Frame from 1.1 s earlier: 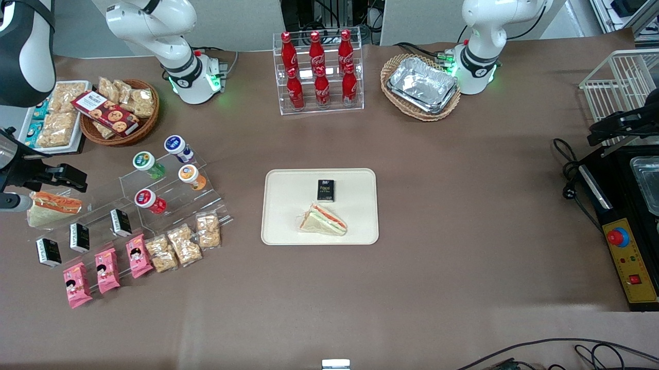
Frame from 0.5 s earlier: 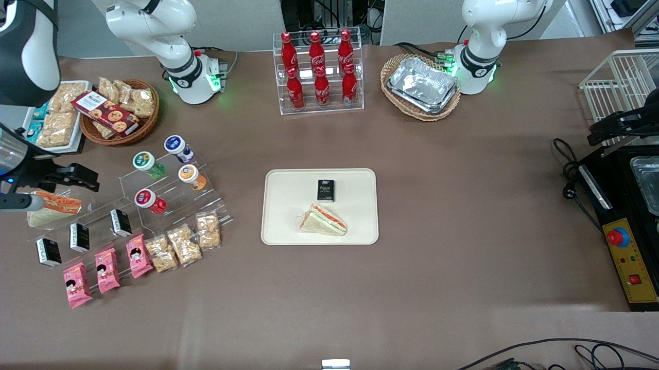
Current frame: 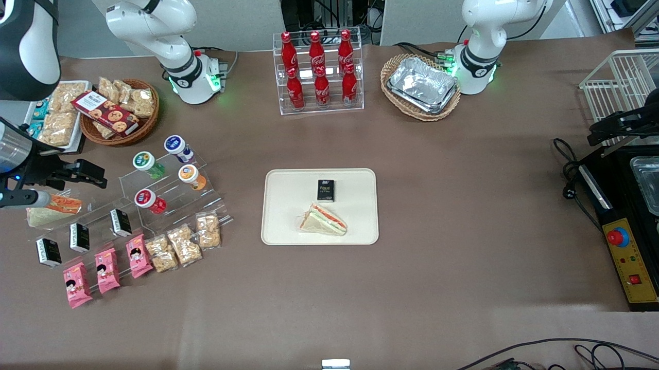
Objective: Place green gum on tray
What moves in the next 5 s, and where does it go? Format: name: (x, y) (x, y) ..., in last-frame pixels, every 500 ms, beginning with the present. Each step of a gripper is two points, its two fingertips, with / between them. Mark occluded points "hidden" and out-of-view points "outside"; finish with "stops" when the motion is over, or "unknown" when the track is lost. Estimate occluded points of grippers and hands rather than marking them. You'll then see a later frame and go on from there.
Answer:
green gum bottle: (148, 164) (148, 164) (148, 164) (148, 164) (148, 164) (148, 164) (148, 164) (148, 164) (144, 164) (125, 158) (166, 142)
gripper: (67, 186)/(105, 184) (64, 173)/(101, 168) (87, 141)/(123, 135) (99, 147)/(132, 143) (117, 155)/(147, 151) (127, 162)/(155, 159) (124, 168)/(152, 165) (127, 169)/(151, 167) (131, 169)/(149, 167) (104, 157)/(125, 154) (151, 137)/(174, 136)

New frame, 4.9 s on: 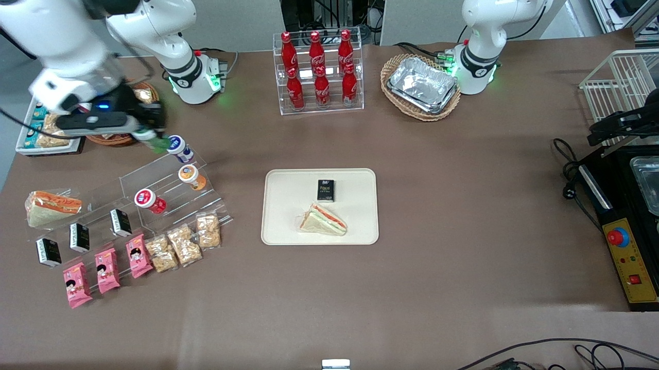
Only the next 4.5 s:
green gum bottle: (155, 142) (231, 148) (283, 162) hidden hidden hidden (287, 186) stops
gripper: (139, 137)/(163, 136) (225, 140)/(247, 141) (274, 165)/(292, 167) (281, 178)/(298, 180) (280, 183)/(296, 185) (274, 186)/(295, 191) (252, 197)/(279, 203) (185, 191)/(216, 198) (114, 180)/(150, 184) (45, 180)/(84, 184)

